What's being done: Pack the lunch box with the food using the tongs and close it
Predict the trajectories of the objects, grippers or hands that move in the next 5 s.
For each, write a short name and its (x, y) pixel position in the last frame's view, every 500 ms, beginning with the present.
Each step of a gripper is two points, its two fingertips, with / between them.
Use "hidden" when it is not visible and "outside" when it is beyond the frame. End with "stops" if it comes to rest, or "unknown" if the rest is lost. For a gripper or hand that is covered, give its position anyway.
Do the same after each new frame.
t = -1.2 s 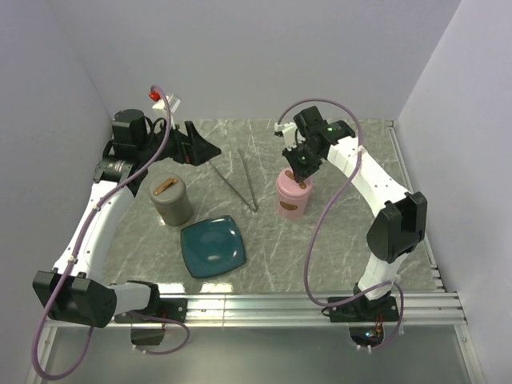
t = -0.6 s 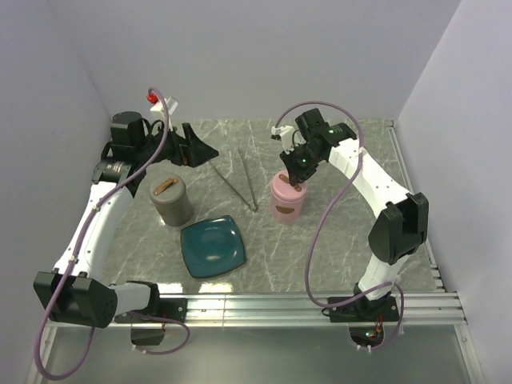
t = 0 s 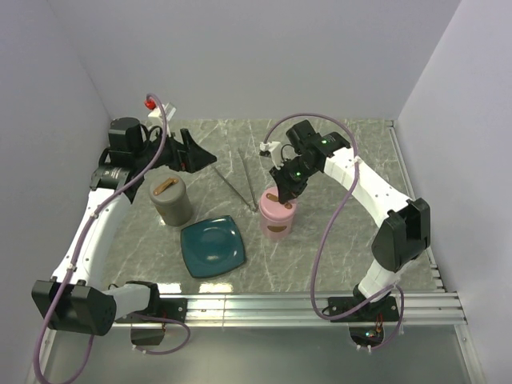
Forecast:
pink lidded canister: (278, 214) (278, 214) (278, 214) (278, 214) (278, 213) (278, 212) (286, 205) (296, 199) stops
grey lidded canister: (171, 201) (171, 201) (171, 200) (172, 199) (185, 192) (224, 190) (247, 195) (264, 212) (268, 217) stops
metal tongs: (239, 182) (239, 182) (239, 182) (239, 182) (240, 182) (243, 178) (246, 174) stops
robot's left gripper: (198, 153)/(215, 157) (168, 165)/(191, 167) (150, 177)/(170, 184) (158, 182)/(169, 186) (182, 175)/(184, 176) (226, 173)/(227, 175) (249, 179)/(250, 180) (268, 198)/(269, 200) (272, 201)/(273, 203) stops
robot's right gripper: (281, 202)/(281, 201) (281, 202)/(281, 202) (281, 202)/(282, 202) (281, 202)/(282, 202) (281, 202)/(282, 202) (283, 200)/(283, 200) (296, 189)/(296, 189) (303, 188)/(303, 188) (307, 189)/(307, 189) (304, 188)/(304, 188) (306, 193)/(306, 193)

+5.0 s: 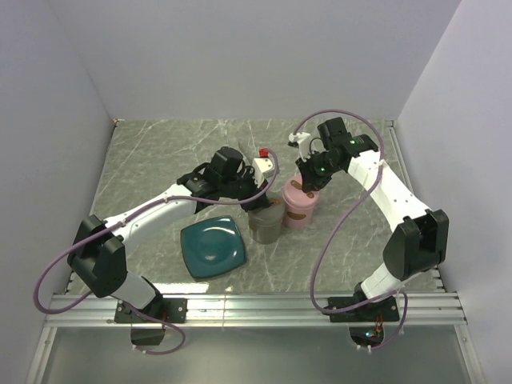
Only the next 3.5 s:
grey lidded canister: (266, 218) (265, 213) (264, 206) stops
robot's left gripper: (268, 202)/(270, 205) (267, 196)/(269, 199) (265, 186)/(268, 190) (263, 184)/(270, 193) (258, 183)/(269, 198) (248, 166)/(266, 185) (201, 139)/(224, 147) (168, 177)/(192, 177)
robot's right gripper: (306, 193)/(306, 193) (304, 194)/(304, 194) (304, 194)/(304, 194) (303, 195)/(305, 193) (301, 197)/(307, 191) (304, 193)/(315, 187) (317, 163)/(335, 159) (327, 203)/(346, 200)

